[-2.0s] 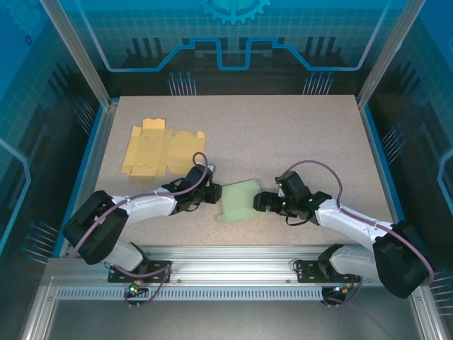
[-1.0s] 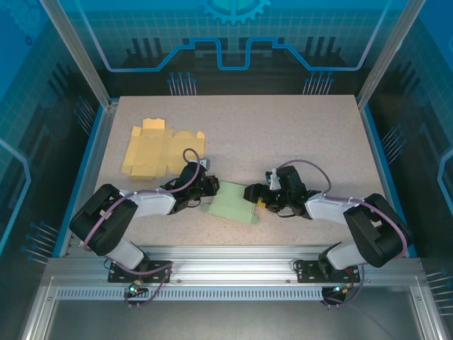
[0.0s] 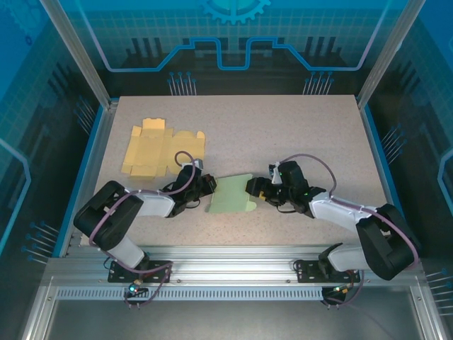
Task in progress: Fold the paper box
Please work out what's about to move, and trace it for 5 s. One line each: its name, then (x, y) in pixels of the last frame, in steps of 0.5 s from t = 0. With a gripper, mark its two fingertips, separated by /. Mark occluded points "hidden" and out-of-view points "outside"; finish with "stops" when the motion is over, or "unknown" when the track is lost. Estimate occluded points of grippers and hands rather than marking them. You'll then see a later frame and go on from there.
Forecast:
green paper box: (231, 193) (233, 195) (241, 192) (245, 188) (246, 190) (247, 187) (245, 192) (245, 194) stops
robot's left gripper: (214, 182)/(214, 182) (213, 185)/(213, 184) (202, 177)/(217, 176) (221, 194)/(233, 220) (227, 182)/(239, 205) (233, 190)/(237, 200) (229, 193)/(231, 202) (229, 195)/(230, 203) (236, 190)/(237, 207) (237, 175)/(239, 202) (211, 177)/(221, 189)
robot's right gripper: (246, 188)/(258, 194) (244, 190)/(252, 194) (252, 187)/(259, 192) (256, 180)/(262, 186) (256, 184)/(262, 191) (257, 182)/(264, 190) (266, 180)/(283, 193) (279, 175)/(297, 181) (274, 176)/(289, 181) (271, 185)/(286, 184) (270, 188)/(282, 185)

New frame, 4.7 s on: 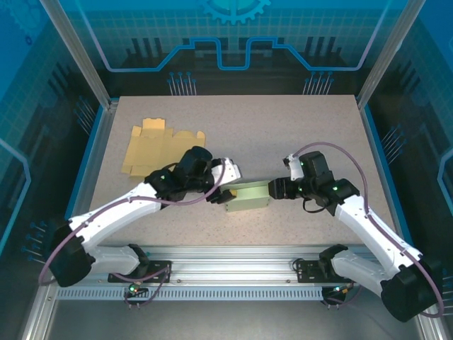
robot's left gripper: (228, 171)/(235, 191) (207, 179)/(219, 188) (211, 185)/(220, 191) (216, 186)/(220, 189) (222, 186)/(223, 187) (223, 187)/(224, 188) (224, 190)/(224, 190) (223, 192)/(228, 193) (213, 186)/(232, 193) (211, 185)/(228, 187) (219, 187)/(228, 187)
robot's right gripper: (270, 187)/(284, 185) (269, 186)/(281, 183) (266, 184)/(275, 182) (267, 184)/(273, 182) (266, 184)/(270, 184) (266, 186)/(269, 185) (267, 192)/(267, 192) (267, 195)/(268, 195) (266, 197)/(267, 196) (267, 196)/(267, 196) (267, 195)/(270, 194)

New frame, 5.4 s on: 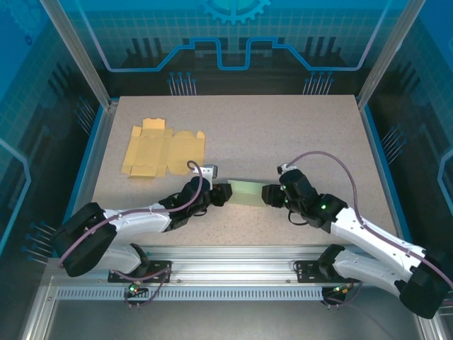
green paper box: (248, 193) (249, 193) (249, 193) (250, 193) (251, 193) (252, 189) (253, 186) (268, 160) (277, 144) stops
robot's left gripper: (222, 186)/(230, 187) (225, 186)/(230, 186) (224, 187)/(231, 187) (216, 185)/(233, 189) (234, 177)/(242, 203) (248, 179)/(249, 199) (249, 180)/(249, 190) (270, 151)/(271, 160) (275, 140)/(275, 158) (252, 131)/(262, 154) (139, 130)/(165, 126)
robot's right gripper: (265, 189)/(276, 189) (266, 189)/(272, 189) (269, 190)/(274, 191) (266, 186)/(279, 186) (271, 182)/(295, 182) (285, 187)/(311, 189) (287, 187)/(314, 189) (296, 185)/(324, 188) (304, 187)/(332, 191) (299, 187)/(327, 190) (291, 189)/(317, 193)

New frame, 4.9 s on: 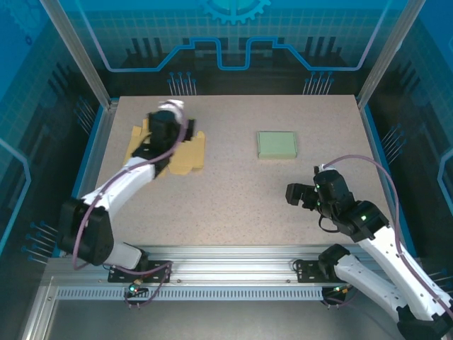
yellow paper box blank: (163, 150) (163, 150) (163, 150) (172, 153) (196, 165) (223, 183) (232, 185) (234, 183) (235, 180) (232, 178) (230, 180)
robot's left gripper: (161, 116)/(188, 120) (126, 181)/(143, 164) (134, 187)/(146, 170) (137, 181)/(139, 177) (154, 159)/(154, 159) (191, 163)/(191, 163) (197, 161)/(197, 161) (199, 158)/(199, 158) (200, 159)/(200, 160) (191, 134)/(207, 150) (204, 132)/(211, 151)
robot's right gripper: (292, 189)/(319, 192) (288, 191)/(314, 194) (287, 190)/(313, 194) (286, 190)/(312, 194) (282, 189)/(307, 192) (275, 186)/(300, 186) (272, 183)/(291, 184) (262, 172)/(277, 173) (267, 163)/(269, 163) (262, 163)/(263, 162) (261, 165)/(261, 164)

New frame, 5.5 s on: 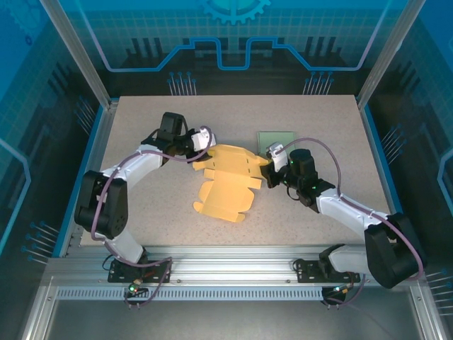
yellow paper box blank: (229, 181) (238, 191) (243, 200) (252, 193) (254, 193) stops
robot's left gripper: (211, 142)/(213, 152) (215, 155)/(215, 155) (224, 167)/(224, 168) (235, 163)/(235, 164) (237, 163)/(237, 164) (238, 163)/(238, 163) (236, 162)/(237, 163) (236, 164)/(236, 165) (232, 163)/(232, 163) stops
robot's right gripper: (261, 165)/(261, 164) (266, 164)/(267, 164) (284, 165)/(298, 165) (283, 166)/(295, 169) (274, 160)/(286, 163) (266, 160)/(278, 164) (262, 161)/(270, 165) (265, 163)/(275, 166) (278, 180)/(293, 183) (282, 187)/(295, 190) (277, 186)/(288, 189)

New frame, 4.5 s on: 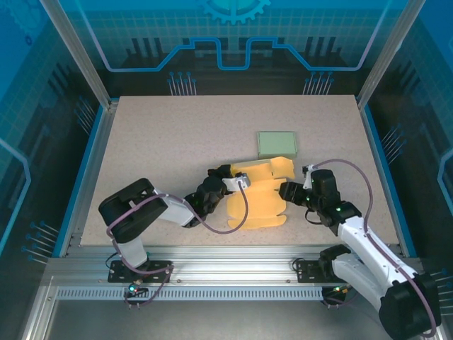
yellow paper box blank: (256, 192) (257, 192) (257, 191) (257, 192) (255, 192) (253, 192) (251, 191) (251, 191) (247, 190) (244, 193) (243, 193)
robot's right gripper: (282, 187)/(295, 190) (277, 187)/(288, 189) (276, 181)/(284, 183) (276, 180)/(283, 183) (266, 185)/(272, 186) (272, 180)/(282, 182) (308, 171)/(319, 177) (300, 161)/(309, 166) (281, 164)/(290, 167) (275, 174)/(284, 176) (267, 179)/(277, 180)

